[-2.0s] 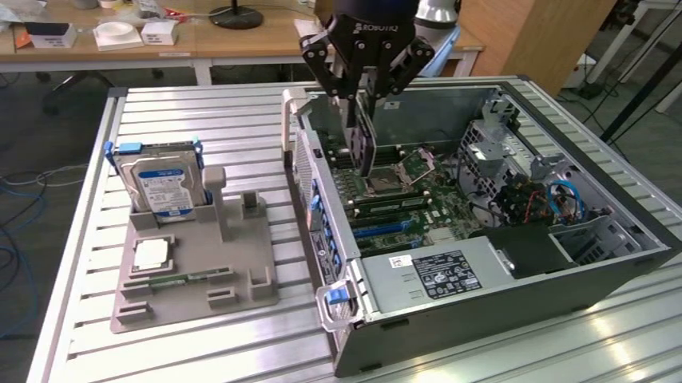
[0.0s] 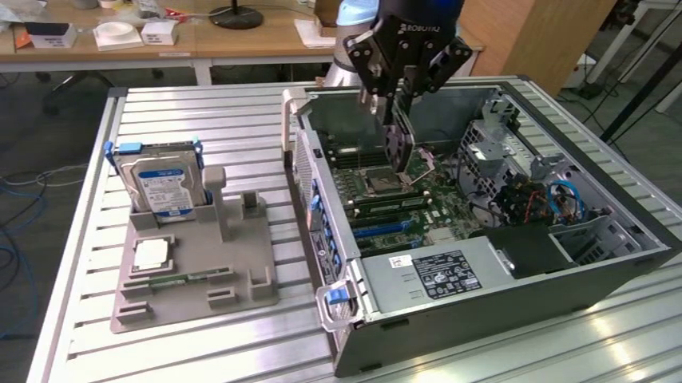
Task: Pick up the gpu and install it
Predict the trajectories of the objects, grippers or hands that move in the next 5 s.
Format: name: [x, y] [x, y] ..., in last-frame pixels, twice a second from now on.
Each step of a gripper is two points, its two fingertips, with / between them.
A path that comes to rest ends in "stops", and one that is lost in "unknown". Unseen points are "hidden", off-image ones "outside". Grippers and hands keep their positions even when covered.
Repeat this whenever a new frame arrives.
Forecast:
graphics card: [391, 119] [399, 118] [406, 118] [413, 118] [419, 117] [424, 117] [429, 116] [435, 115] [437, 115] stops
gripper: [397, 120]/[383, 121] [403, 119]/[390, 120] [410, 119]/[397, 119] [418, 118]/[405, 119] [426, 117]/[414, 118] [435, 117]/[422, 117] [441, 116]/[429, 117] stops

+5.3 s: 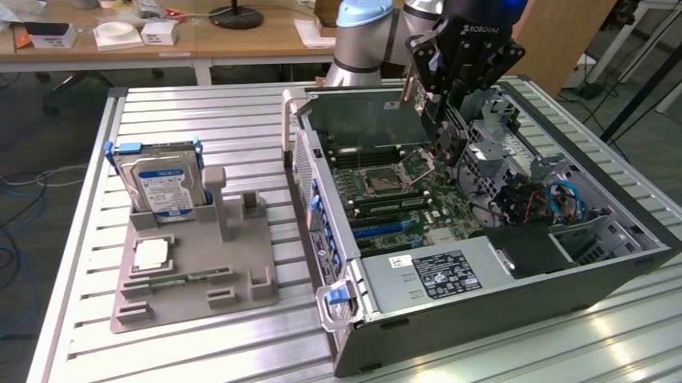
gripper: [446, 116]/[434, 116] [446, 116]/[434, 116] [446, 116]/[434, 116] [451, 115]/[439, 116] [460, 114]/[448, 115] stops

